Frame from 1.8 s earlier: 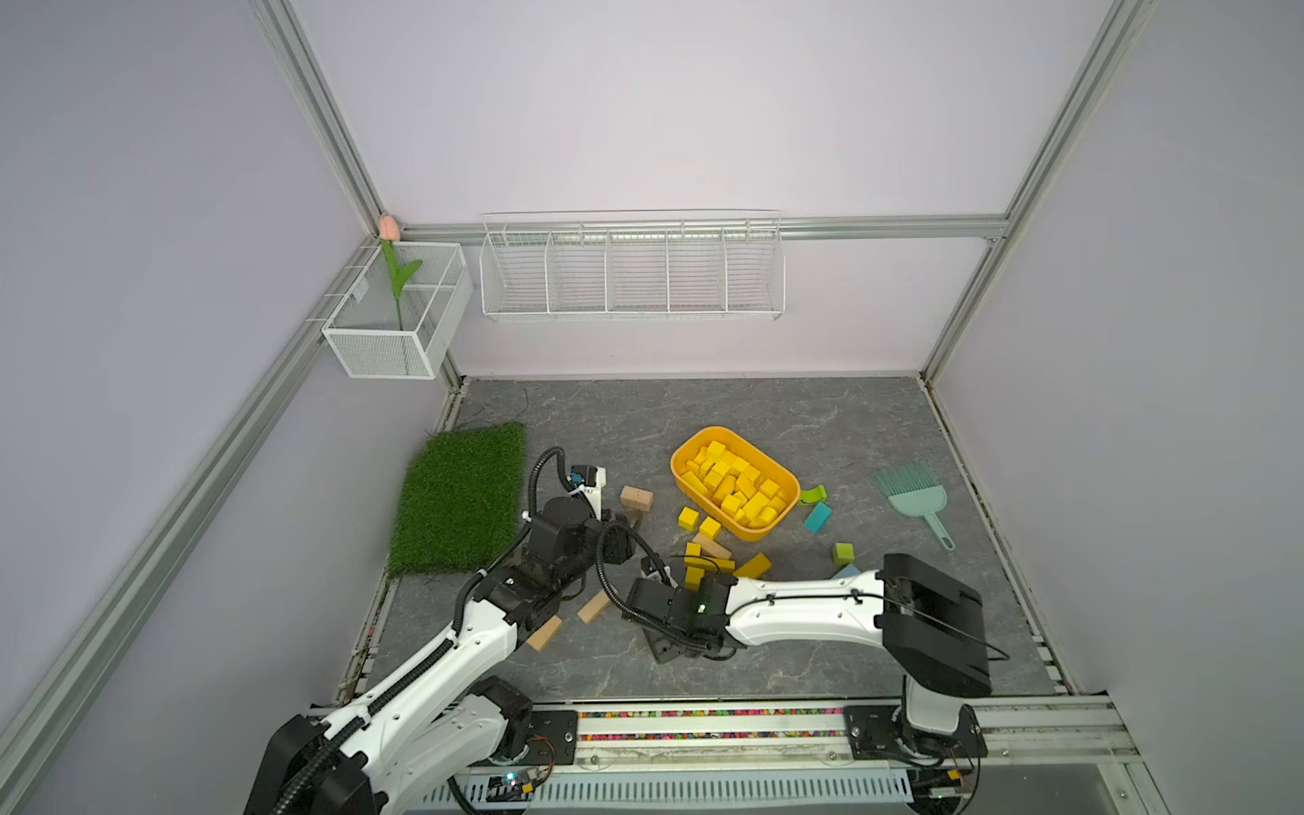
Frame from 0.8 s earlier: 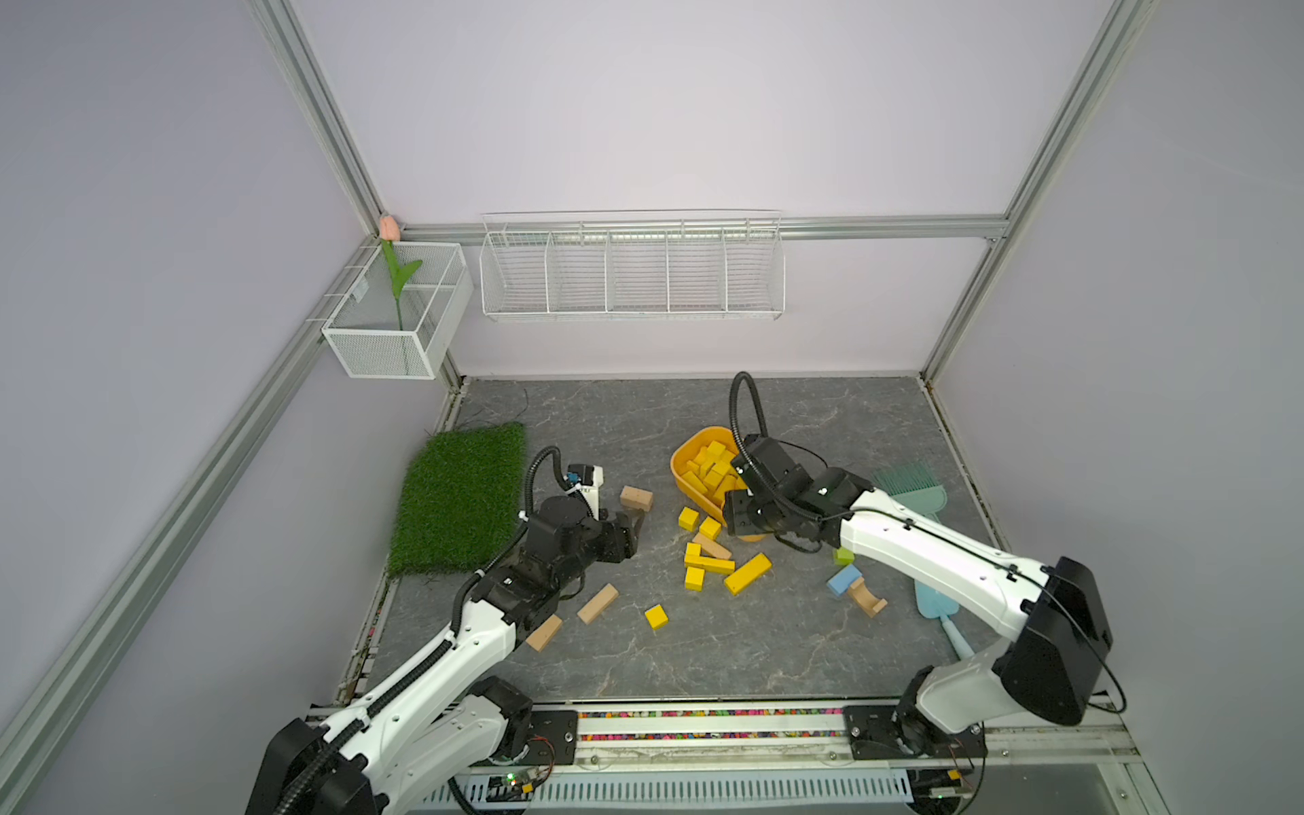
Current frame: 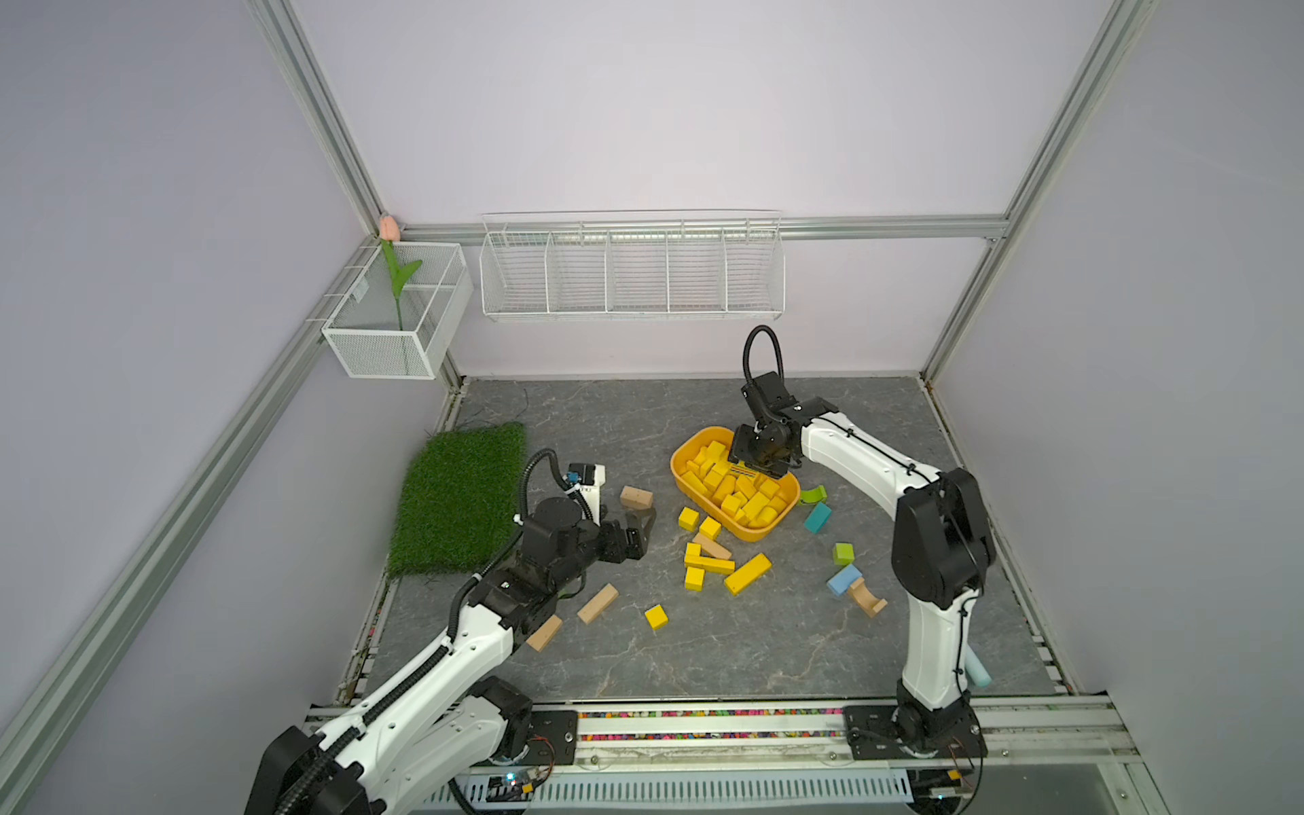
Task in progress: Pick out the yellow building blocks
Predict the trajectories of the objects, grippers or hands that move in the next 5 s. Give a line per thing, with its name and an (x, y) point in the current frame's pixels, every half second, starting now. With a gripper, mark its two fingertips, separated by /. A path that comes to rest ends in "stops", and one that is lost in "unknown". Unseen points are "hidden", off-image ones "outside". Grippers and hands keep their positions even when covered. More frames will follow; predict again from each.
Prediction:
robot's left gripper: (606, 508)/(653, 512) (609, 510)/(655, 515) (608, 508)/(655, 514) (609, 509)/(656, 515) (609, 514)/(656, 518) (631, 506)/(667, 508) (661, 512)/(689, 513) (676, 524)/(702, 529) (673, 526)/(697, 529) (676, 524)/(698, 528) (681, 518)/(701, 521)
robot's right gripper: (731, 457)/(757, 467) (723, 446)/(747, 457) (717, 443)/(745, 456) (715, 442)/(746, 456) (740, 438)/(775, 450) (781, 520)/(817, 527) (795, 569)/(830, 577) stops

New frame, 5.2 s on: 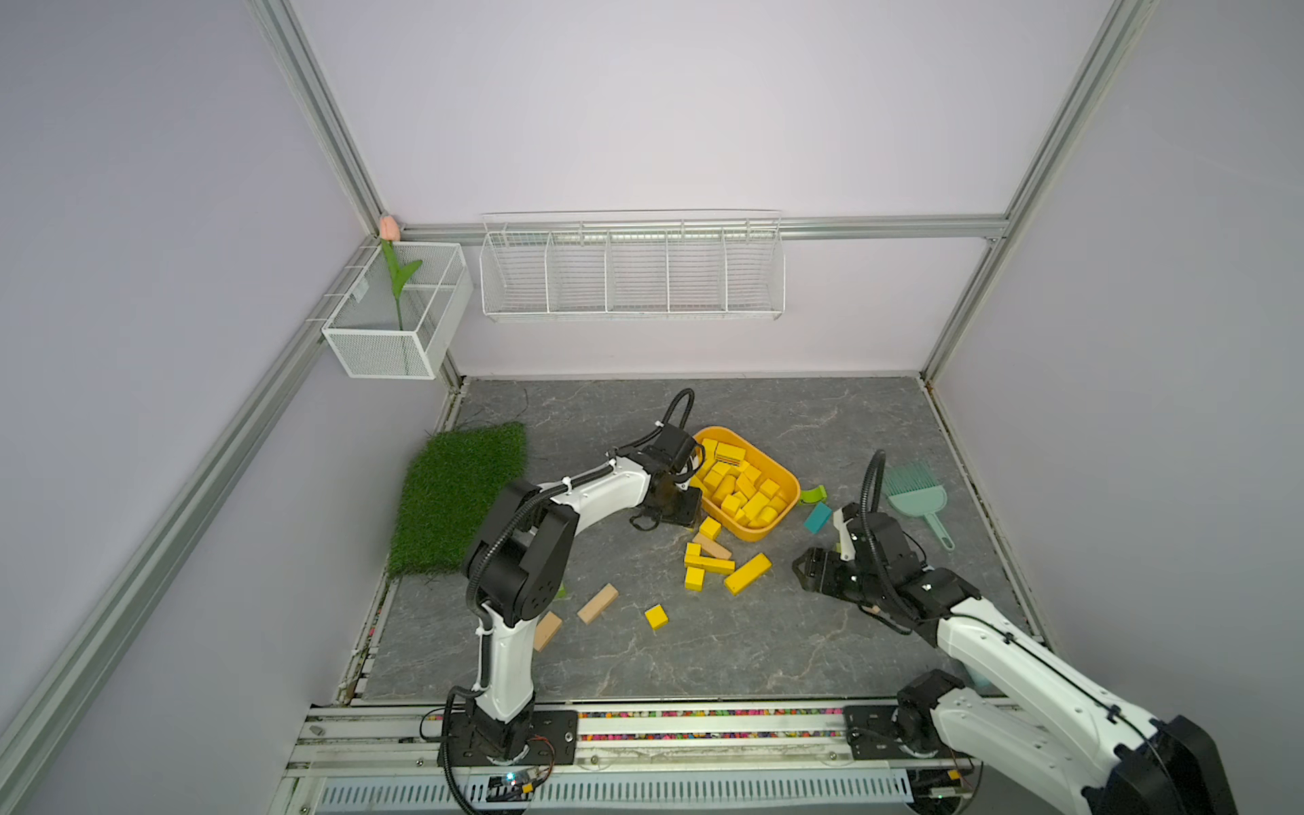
robot's left gripper: (681, 517)/(701, 520) (680, 519)/(697, 522) (681, 516)/(695, 519) (670, 503)/(684, 506) (694, 434)/(708, 438) (698, 453)/(712, 457) (699, 451)/(712, 455) (700, 443)/(714, 448) (698, 445)/(718, 452) (694, 446)/(715, 452) (660, 483)/(690, 492)

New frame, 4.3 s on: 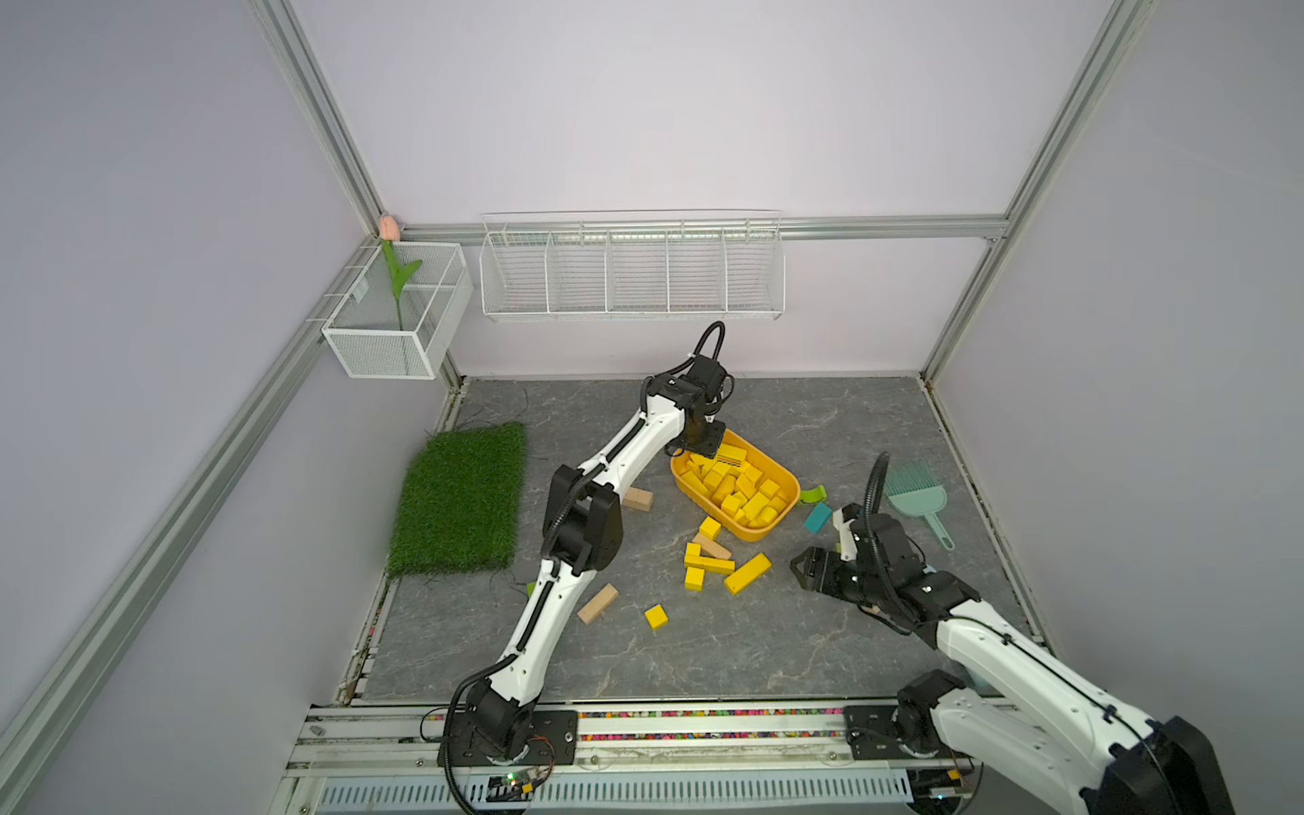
robot's left gripper: (698, 445)/(719, 452) (679, 454)/(705, 462) (622, 516)/(670, 529) (604, 511)/(654, 520) stops
robot's right gripper: (791, 564)/(825, 574) (791, 565)/(826, 575) (768, 578)/(804, 583) (719, 563)/(749, 556) (706, 570)/(732, 560) (694, 591)/(719, 579) (697, 585)/(716, 575) (698, 583)/(712, 576) (701, 586)/(716, 579) stops

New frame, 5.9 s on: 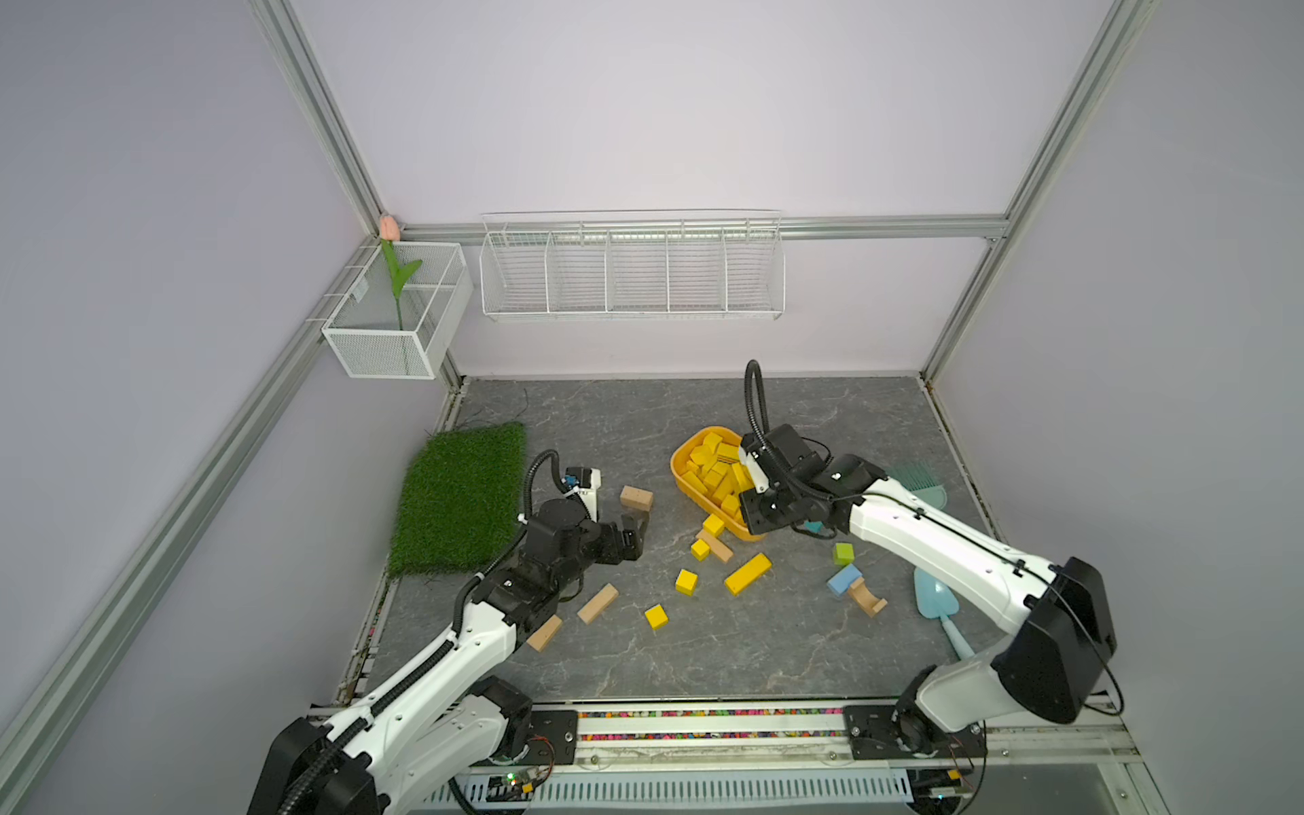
robot's right gripper: (744, 514)/(752, 512) (754, 485)/(761, 483) (741, 481)/(747, 478) (742, 490)/(748, 487) (742, 479)/(748, 476) (745, 477)/(753, 473) (750, 474)/(760, 468) (753, 473)/(760, 470) (753, 473)/(760, 469) (755, 472)/(764, 468) (752, 485)/(762, 482)

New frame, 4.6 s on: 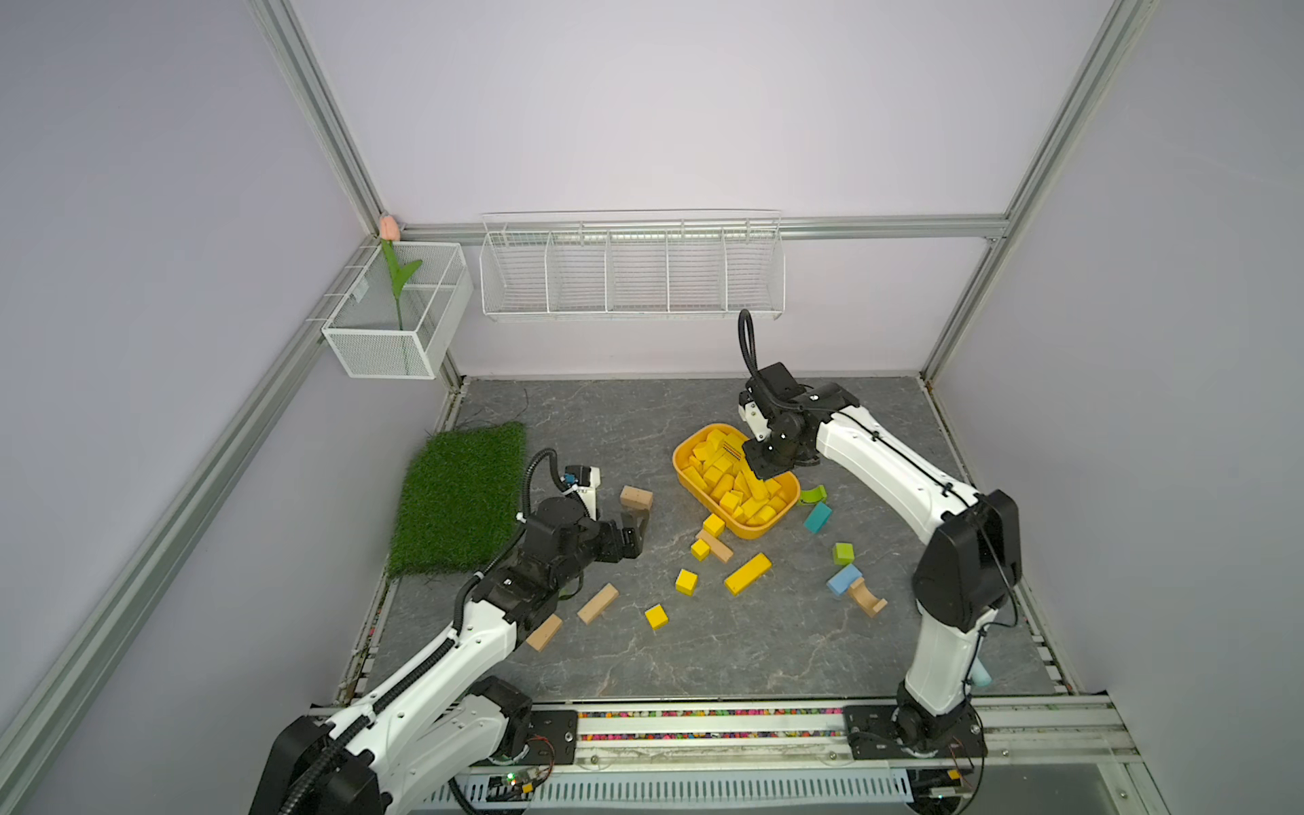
robot's right gripper: (757, 469)/(768, 465) (746, 502)/(756, 498) (726, 553)/(743, 549) (694, 541)/(716, 549) (697, 515)/(720, 529) (701, 524)/(723, 537) (703, 526)/(717, 533) (687, 534)/(702, 537) (706, 555)/(722, 557) (748, 538)/(768, 539) (762, 532)/(786, 531)

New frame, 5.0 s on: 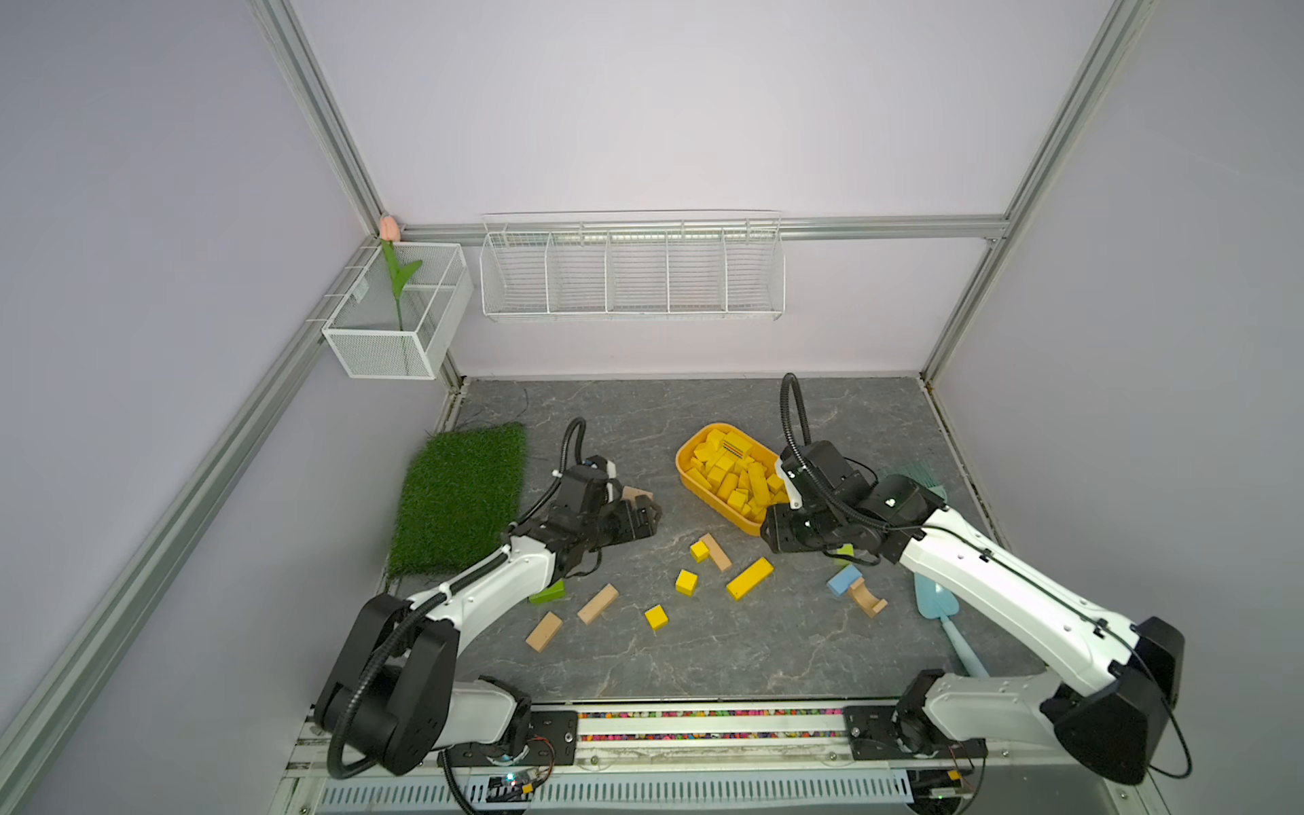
yellow cube: hidden (805, 532) (805, 532) (805, 532) (802, 534) (799, 537) (795, 539) (798, 544) (806, 552) (809, 558) hidden
robot's left gripper: (616, 523)/(659, 512) (639, 507)/(683, 507) stops
robot's right gripper: (762, 532)/(786, 531) (805, 538)/(826, 547) (798, 516)/(823, 526) (799, 517)/(817, 523) (795, 525)/(811, 529) (796, 524)/(806, 526) (787, 531)/(802, 534) (787, 544)/(808, 547) (794, 549)/(813, 551) (803, 558)/(818, 560) (798, 522)/(813, 525)

